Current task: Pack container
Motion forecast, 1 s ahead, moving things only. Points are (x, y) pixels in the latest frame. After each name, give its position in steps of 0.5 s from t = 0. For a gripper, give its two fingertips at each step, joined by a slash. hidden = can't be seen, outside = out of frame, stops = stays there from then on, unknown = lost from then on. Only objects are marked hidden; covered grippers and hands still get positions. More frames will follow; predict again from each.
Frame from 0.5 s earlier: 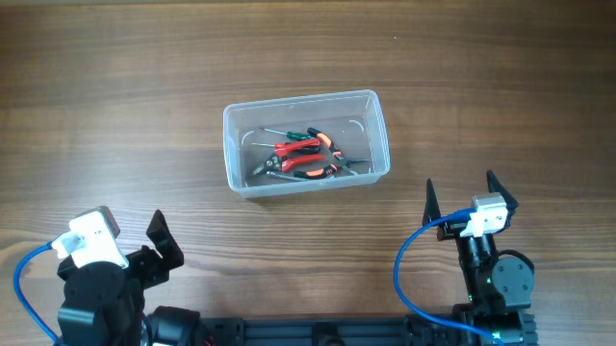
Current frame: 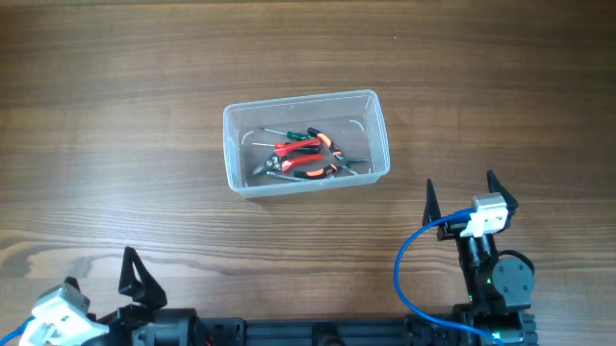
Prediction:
left gripper: (128, 247)/(70, 278) (189, 185)/(134, 196) (211, 186)/(159, 191)

